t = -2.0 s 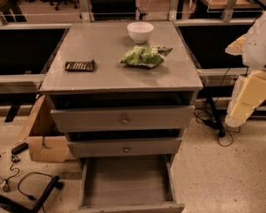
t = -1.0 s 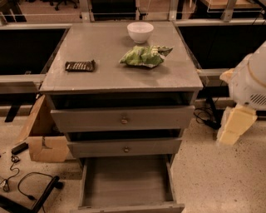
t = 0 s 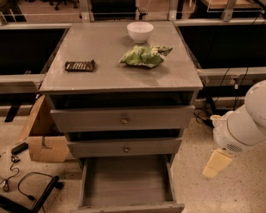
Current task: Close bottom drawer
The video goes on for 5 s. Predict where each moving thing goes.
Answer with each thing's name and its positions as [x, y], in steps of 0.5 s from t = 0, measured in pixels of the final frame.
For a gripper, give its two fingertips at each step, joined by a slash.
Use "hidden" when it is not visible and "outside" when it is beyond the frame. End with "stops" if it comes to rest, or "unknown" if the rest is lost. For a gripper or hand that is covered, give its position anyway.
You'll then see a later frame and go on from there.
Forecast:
robot gripper with yellow fingers: [211, 118]/[207, 176] [209, 129]/[204, 185] [207, 139]/[201, 193] [208, 149]/[200, 199] [207, 153]/[199, 202] [206, 155]/[198, 202] [204, 166]/[196, 209] [198, 182]/[190, 211] [193, 197]/[187, 211] [190, 208]/[185, 211] outside

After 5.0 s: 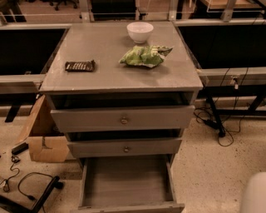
grey wooden drawer with knob: [127, 186] [127, 186] [127, 186] [127, 185] [127, 184] [127, 182] [127, 181] [126, 178] [126, 175] [126, 173] [126, 171]
robot gripper with yellow fingers: outside outside outside outside [150, 211]/[150, 211] [148, 211]/[148, 211] [147, 209]/[147, 211] [145, 205]/[145, 207] [144, 200]/[144, 202] [143, 195]/[143, 197] [142, 191]/[142, 193]

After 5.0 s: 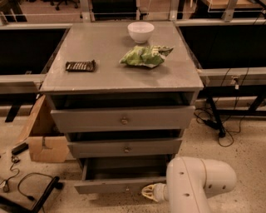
grey wooden drawer with knob: [126, 171] [126, 170] [126, 169] [126, 169] [126, 168] [126, 168] [126, 168] [126, 166] stops
robot gripper with yellow fingers: [142, 191]/[142, 193] [141, 189]/[141, 191] [140, 188]/[140, 190] [140, 187]/[140, 188] [140, 186]/[140, 187] [140, 185]/[140, 190] [140, 183]/[141, 199] [142, 178]/[144, 204] [142, 178]/[143, 201] [141, 185]/[142, 193] [142, 186]/[142, 188]

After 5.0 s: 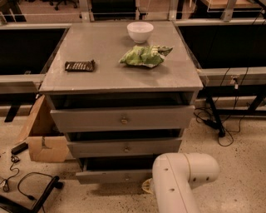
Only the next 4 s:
grey wooden drawer with knob: [126, 166] [126, 164] [126, 162] stops
robot gripper with yellow fingers: [142, 186]/[142, 188] [143, 182]/[143, 184] [143, 179]/[143, 181] [143, 176]/[143, 178] [143, 174]/[143, 176] [144, 176]/[144, 178] [145, 179]/[145, 182] [154, 192]/[154, 195] [163, 202]/[163, 205]

